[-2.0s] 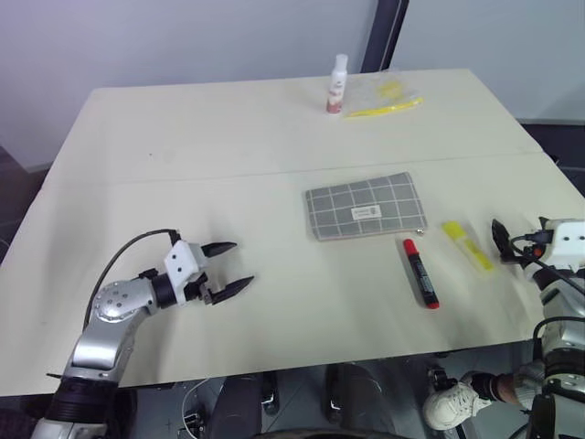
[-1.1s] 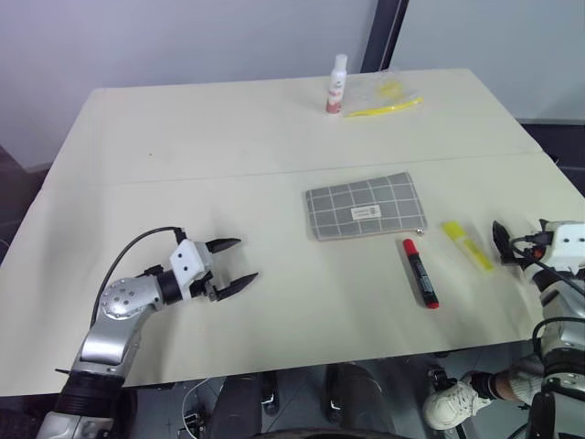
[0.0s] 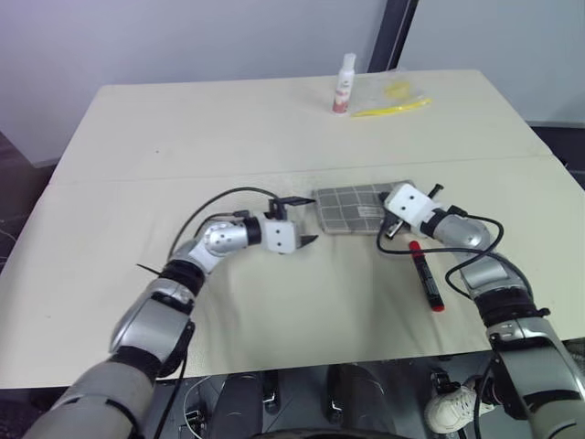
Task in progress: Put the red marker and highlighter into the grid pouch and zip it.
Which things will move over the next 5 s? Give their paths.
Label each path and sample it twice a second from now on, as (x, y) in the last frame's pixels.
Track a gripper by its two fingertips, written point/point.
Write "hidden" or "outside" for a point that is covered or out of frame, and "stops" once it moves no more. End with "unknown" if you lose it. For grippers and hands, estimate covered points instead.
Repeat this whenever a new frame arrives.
grey grid pouch: (371, 207) (367, 206) (364, 204) (352, 198) (341, 176) (339, 175) (340, 184) (346, 196) (348, 198) (337, 195) (342, 197)
left gripper: (316, 200)/(319, 236) (335, 214)/(333, 230) (334, 215)/(332, 221) (317, 207)/(316, 214) (302, 180)/(302, 187) (302, 180)/(302, 187) (304, 185)/(305, 193) (312, 196)/(312, 204) (314, 205)/(314, 212) (302, 205)/(303, 211) (308, 205)/(309, 211)
right gripper: (379, 195)/(389, 190) (378, 190)/(387, 187) (376, 187)/(384, 180) (392, 231)/(427, 206) (381, 199)/(420, 190) (373, 189)/(403, 186) (360, 203)/(370, 194) (319, 231)/(330, 205) (313, 250)/(327, 210) (391, 239)/(431, 217) (459, 254)/(506, 245)

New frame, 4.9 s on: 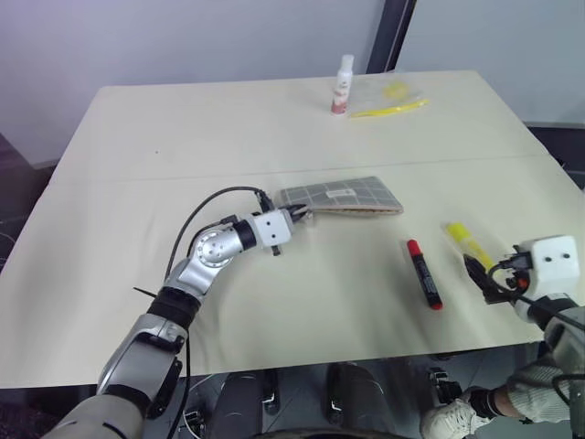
grey grid pouch: (342, 197) (344, 198) (347, 199) (352, 201) (359, 210) (357, 214) (359, 218) (356, 217) (356, 216) (350, 214) (350, 214)
yellow highlighter: (468, 246) (440, 240) (411, 234) (379, 235) (382, 230) hidden (363, 219) hidden hidden hidden hidden
left gripper: (307, 205)/(308, 211) (310, 205)/(311, 212) (312, 206)/(313, 212) (315, 206)/(316, 213) (322, 216)/(322, 223) (324, 217)/(323, 225) (323, 215)/(322, 224) (319, 215)/(318, 222) (315, 215)/(314, 222) (311, 215)/(309, 222) (311, 215)/(309, 222)
right gripper: (463, 254)/(514, 245) (439, 254)/(477, 243) (415, 254)/(440, 241) (388, 258)/(401, 243) (388, 246)/(397, 230) (359, 231)/(365, 220) (350, 239)/(371, 206) (361, 248)/(384, 208) (382, 246)/(414, 212) (407, 270)/(447, 257) (402, 277)/(435, 273)

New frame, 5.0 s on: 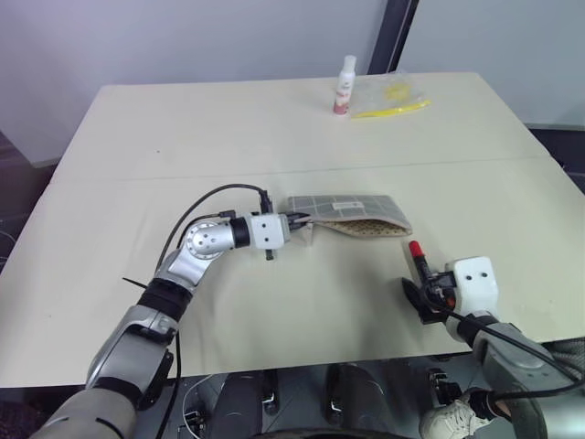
grey grid pouch: (350, 214) (350, 214) (360, 217) (366, 222) (372, 226) (381, 230) (380, 231) (373, 226) (365, 222) (361, 218) (354, 222)
red-capped black marker: (426, 275) (415, 275) (407, 244) (375, 227) hidden hidden hidden hidden hidden hidden hidden
left gripper: (311, 215)/(309, 222) (311, 215)/(309, 222) (320, 217)/(318, 224) (330, 218)/(328, 226) (332, 220)/(331, 227) (339, 226)/(338, 233) (339, 229)/(336, 237) (331, 224)/(328, 232) (322, 219)/(319, 226) (304, 212)/(304, 223) (245, 194)/(259, 220)
right gripper: (402, 277)/(435, 273) (408, 282)/(424, 273) (394, 244)/(403, 237) (352, 227)/(359, 220) (360, 251)/(383, 221) (333, 280)/(361, 259) (325, 246)/(356, 240) (357, 248)/(378, 244) (389, 251)/(401, 247) (417, 253)/(425, 246) (425, 277)/(448, 254)

